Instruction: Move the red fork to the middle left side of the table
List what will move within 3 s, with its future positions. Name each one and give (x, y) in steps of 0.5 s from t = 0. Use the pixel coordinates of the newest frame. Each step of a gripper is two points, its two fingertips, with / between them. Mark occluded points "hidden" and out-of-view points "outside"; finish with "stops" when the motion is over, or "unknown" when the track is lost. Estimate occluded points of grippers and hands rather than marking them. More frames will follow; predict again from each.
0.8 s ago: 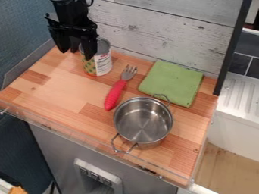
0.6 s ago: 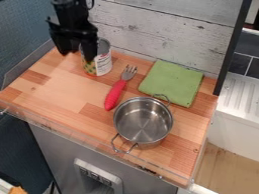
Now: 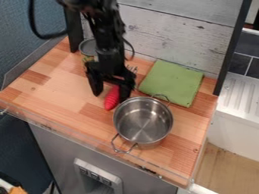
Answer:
red-handled fork: (119, 87) (120, 87) (115, 74) (84, 47) (57, 56) (52, 70) (55, 77)
black robot gripper: (97, 96)/(123, 103) (105, 94)/(125, 100) (104, 81)/(119, 85) (72, 53)/(86, 57) (45, 62)/(58, 65) (40, 77)/(52, 80) (42, 84)/(59, 87)

